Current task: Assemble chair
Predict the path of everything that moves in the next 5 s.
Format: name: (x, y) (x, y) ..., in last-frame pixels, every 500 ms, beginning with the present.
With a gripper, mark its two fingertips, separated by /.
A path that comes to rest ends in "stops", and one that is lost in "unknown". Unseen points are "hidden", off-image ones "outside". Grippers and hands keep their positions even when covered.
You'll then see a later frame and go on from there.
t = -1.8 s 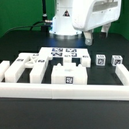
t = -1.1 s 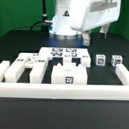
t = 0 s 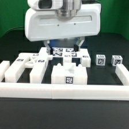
white chair seat: (69, 75) (69, 75) (72, 75) (77, 74) (80, 75) (89, 76) (104, 79) (109, 81) stops
gripper: (51, 56)/(73, 53) (51, 67)/(73, 66) (51, 71)/(71, 70) (59, 70)/(63, 70) (61, 70)/(62, 70) (68, 72)/(69, 72) (89, 77)/(90, 77) (90, 78)/(91, 78) (81, 79)/(100, 79) (79, 79)/(103, 79) (76, 57)/(99, 57)

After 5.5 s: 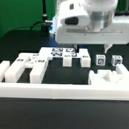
white chair leg: (85, 58) (85, 58) (85, 58) (85, 58) (86, 57) (90, 53) (98, 45) (118, 41) (122, 55) (123, 59) (125, 63)
gripper: (79, 52)/(101, 52) (78, 51)/(97, 51) (78, 57)/(97, 58) (79, 61)/(96, 61) (83, 61)/(91, 61) (88, 52)/(97, 52) (95, 43)/(105, 43) (114, 33)/(126, 32) (119, 41)/outside (118, 44)/outside (120, 48)/outside

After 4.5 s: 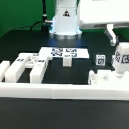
white chair leg: (123, 59) (125, 63) (125, 68) (125, 71) stops
gripper: (118, 44)/outside (120, 48)/outside (124, 53)/outside (121, 58)/outside (119, 58)/outside (114, 59)/outside (113, 60)/outside (113, 67)/outside (119, 66)/outside (120, 67)/outside (118, 66)/(128, 68)

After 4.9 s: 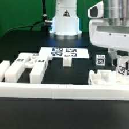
gripper: (119, 66)/(128, 68) (118, 65)/outside (116, 66)/outside (117, 69)/outside (123, 68)/outside (120, 67)/outside (117, 66)/outside (115, 65)/outside (118, 68)/outside (122, 67)/outside (122, 67)/outside

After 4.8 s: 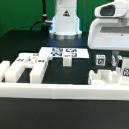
gripper: (122, 67)/outside (122, 67)/outside (115, 66)/outside (113, 67)/outside (115, 68)/outside (120, 67)/outside (122, 65)/outside (123, 65)/(128, 69) (127, 66)/(127, 69) (122, 63)/outside (117, 64)/outside

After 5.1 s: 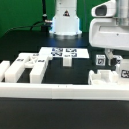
gripper: (116, 65)/outside (122, 67)/outside (125, 66)/outside (124, 66)/(126, 71) (114, 47)/(123, 51) (113, 44)/(122, 47) (96, 41)/(109, 44) (93, 42)/(113, 44) (78, 46)/(100, 48) (74, 48)/(98, 48) (64, 52)/(85, 52)

